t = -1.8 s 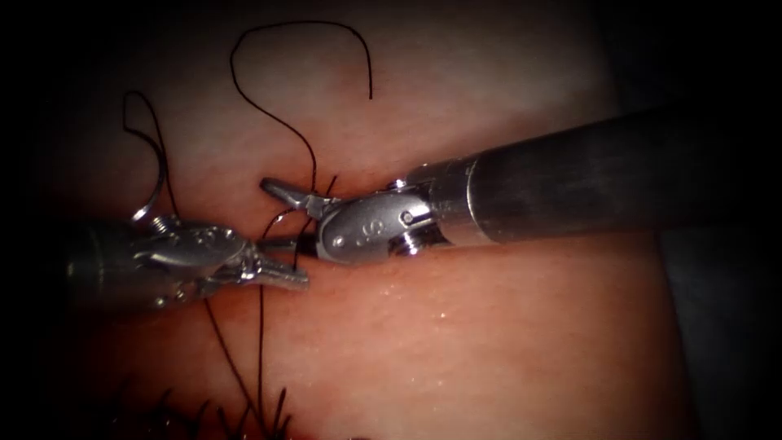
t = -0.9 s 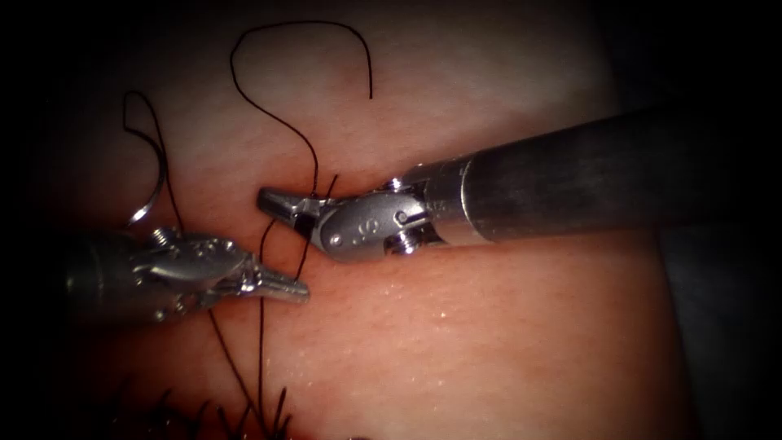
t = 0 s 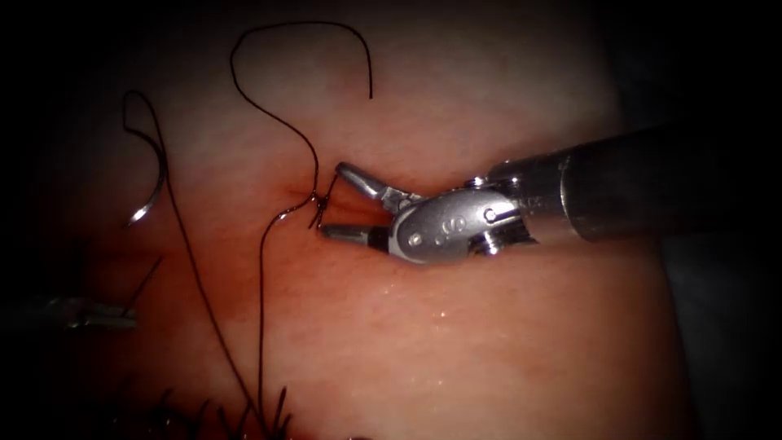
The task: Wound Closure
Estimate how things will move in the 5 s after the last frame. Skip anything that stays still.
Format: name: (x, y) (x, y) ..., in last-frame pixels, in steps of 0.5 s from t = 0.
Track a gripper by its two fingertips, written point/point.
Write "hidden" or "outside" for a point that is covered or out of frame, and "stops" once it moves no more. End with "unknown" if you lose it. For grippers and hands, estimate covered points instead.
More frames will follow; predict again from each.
curved suture needle: (158, 178) (158, 178) (158, 178) (158, 178) (158, 178) (158, 178) (158, 178) (161, 178) (173, 163) (267, 156) (366, 157)
long black suture thread: (192, 253) (192, 253) (192, 253) (192, 253) (192, 253) (192, 253) (192, 253) (192, 253) (192, 240) (220, 218) (266, 206)
short black thread piece: (143, 287) (145, 356) (179, 345) (174, 336) stops
left gripper: (136, 315)/(134, 325) (125, 273)/(114, 370) (160, 271)/(159, 357) (143, 252)/(140, 339) (149, 250)/(148, 305) (150, 177)/(161, 253) (150, 178)/(165, 244) (159, 199)/(165, 230) (152, 203)/(153, 219) (242, 209)/(244, 223) (337, 214)/(342, 228)
right gripper: (338, 167)/(320, 230) (321, 182)/(305, 244) (302, 194)/(287, 260) (279, 218)/(268, 285) (290, 213)/(278, 281) (299, 214)/(287, 280) (305, 214)/(292, 280) (305, 214)/(291, 279) (315, 212)/(299, 282) (401, 196)/(366, 265) (447, 165)/(395, 217)

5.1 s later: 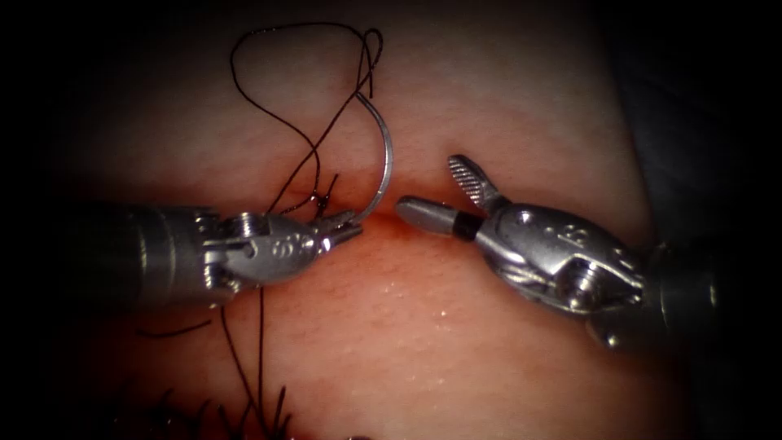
curved suture needle: (385, 158) (402, 155) (402, 155) (401, 158) (412, 166) (409, 196) (415, 206) (411, 209) (407, 213) (403, 209) (400, 208)
long black suture thread: (276, 204) (293, 205) (294, 206) (297, 208) (304, 208) (308, 214) (308, 220) (308, 223) (307, 231) stops
left gripper: (356, 215)/(360, 229) (368, 205)/(374, 221) (367, 204)/(373, 221) (364, 200)/(371, 220) (357, 191)/(384, 266) (389, 197)/(403, 279) (395, 182)/(408, 261) (410, 192)/(418, 246) (415, 225)/(417, 244) (415, 227)/(414, 237) (413, 226)/(412, 235)
right gripper: (453, 159)/(398, 207) (446, 130)/(392, 169) (423, 125)/(375, 159) (403, 142)/(384, 155) (418, 125)/(404, 137) (413, 143)/(403, 159) (418, 152)/(408, 171) (414, 152)/(405, 174) (410, 157)/(402, 177) (410, 137)/(390, 199) (402, 139)/(383, 192)

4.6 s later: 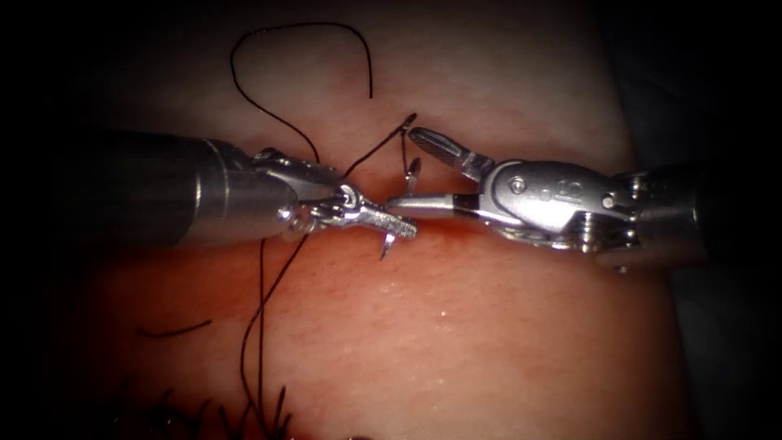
curved suture needle: (402, 208) (399, 208) (396, 209) (408, 186) (420, 163) (417, 153) (402, 152) (391, 152) (389, 161) (387, 170) (379, 190)
long black suture thread: (305, 235) (304, 235) (303, 236) (307, 228) (310, 221) (312, 223) (314, 233) (314, 242) (310, 250) (305, 258) (299, 266)
left gripper: (415, 226)/(413, 235) (413, 226)/(411, 235) (411, 226)/(409, 235) (393, 214)/(398, 263) (375, 202)/(386, 292) (370, 205)/(381, 290) (373, 219)/(380, 269) (374, 231)/(379, 254) (370, 237)/(374, 265) (365, 243)/(369, 276) (356, 245)/(362, 279)
right gripper: (411, 132)/(387, 204) (400, 141)/(382, 189) (389, 150)/(378, 175) (399, 132)/(390, 154) (410, 114)/(402, 133) (404, 107)/(396, 125) (387, 108)/(379, 125) (373, 111)/(365, 128) (371, 121)/(363, 139) (369, 132)/(362, 150) (367, 155)/(361, 174)

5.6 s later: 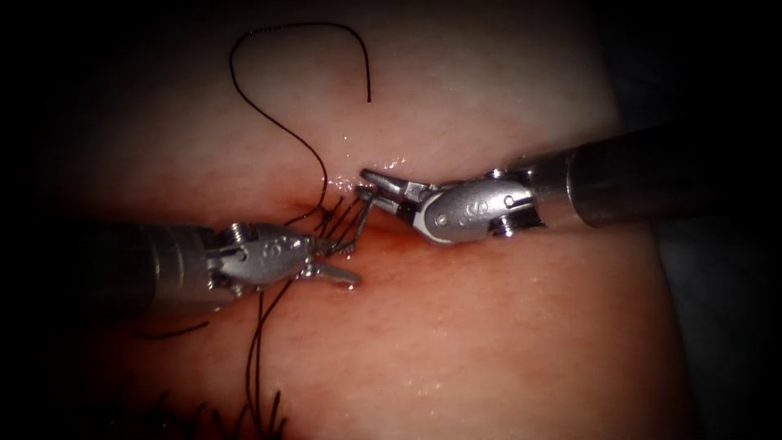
curved suture needle: (370, 199) (370, 202) (369, 205) (371, 205) (372, 203) (378, 199) (379, 194) (382, 190) (384, 182) (382, 167) (383, 156)
long black suture thread: (298, 270) (297, 272) (296, 273) (296, 274) (296, 274) (296, 274) (298, 269) (300, 263) (305, 256) (313, 245) (318, 235)
left gripper: (353, 246)/(359, 281) (351, 247)/(357, 282) (350, 248)/(355, 283) (349, 249)/(354, 284) (351, 249)/(356, 285) (351, 250)/(356, 288) (353, 252)/(358, 290) (360, 243)/(367, 283) (368, 239)/(374, 277) (369, 257)/(372, 289) (370, 259)/(371, 291)
right gripper: (362, 172)/(356, 191) (362, 178)/(356, 196) (363, 185)/(356, 202) (364, 187)/(356, 207) (365, 184)/(361, 222) (383, 177)/(371, 233) (375, 168)/(366, 205) (368, 160)/(362, 181) (366, 153)/(360, 173) (361, 138)/(354, 156) (363, 127)/(354, 141)

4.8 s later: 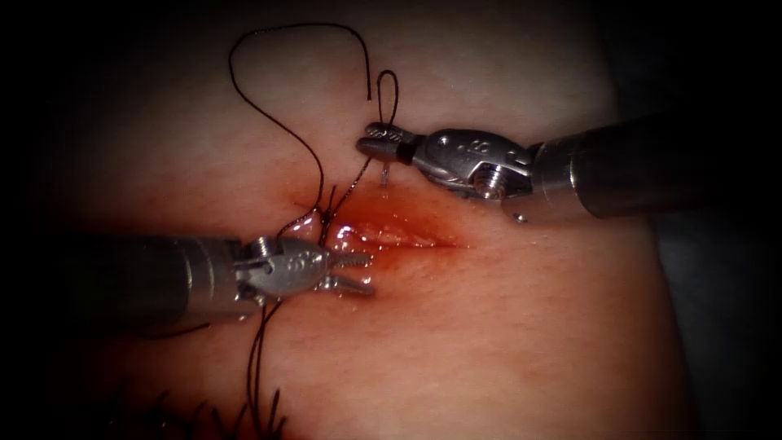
curved suture needle: (386, 159) (379, 152) (379, 166) (373, 186) (368, 206) (370, 208) (372, 209) (373, 214) (373, 220) (373, 226) (374, 227)
left gripper: (371, 259)/(373, 291) (367, 259)/(369, 291) (363, 259)/(365, 291) (359, 258)/(361, 290) (355, 257)/(358, 290) (353, 258)/(357, 291) (353, 258)/(357, 291) (352, 258)/(355, 291) (350, 258)/(352, 290) (349, 258)/(350, 290) (362, 249)/(359, 288)
right gripper: (367, 130)/(358, 144) (358, 123)/(347, 136) (359, 139)/(347, 148) (351, 146)/(340, 163) (344, 153)/(333, 178) (346, 145)/(334, 175) (360, 144)/(347, 176) (363, 150)/(349, 180) (363, 157)/(349, 185) (363, 164)/(348, 189) (388, 158)/(375, 182)

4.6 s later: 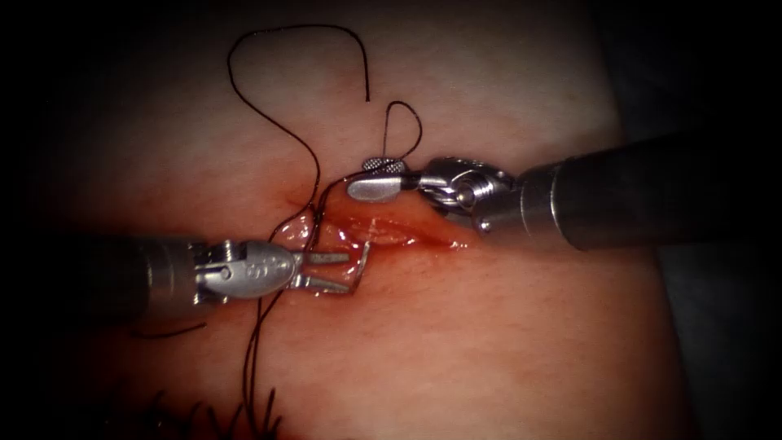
curved suture needle: (373, 227) (375, 227) (377, 226) (379, 228) (379, 231) (370, 242) (358, 259) (347, 209) (343, 121) (335, 36) (340, 117)
long black suture thread: (312, 243) (313, 243) (314, 243) (313, 243) (311, 245) (306, 252) (303, 255) (310, 252) (327, 244) (341, 237) (337, 240)
left gripper: (348, 258)/(349, 290) (365, 247)/(362, 288) (382, 236)/(374, 286) (389, 241)/(382, 279) (391, 249)/(386, 271) (383, 255)/(378, 268) (371, 271)/(365, 285) (365, 219)/(358, 240) (364, 124)/(359, 148) (359, 31)/(355, 58) (374, 120)/(370, 143)
right gripper: (363, 165)/(348, 189) (394, 157)/(382, 180) (425, 148)/(416, 171) (431, 148)/(423, 172) (431, 154)/(422, 180) (431, 168)/(421, 201) (432, 175)/(423, 213) stops

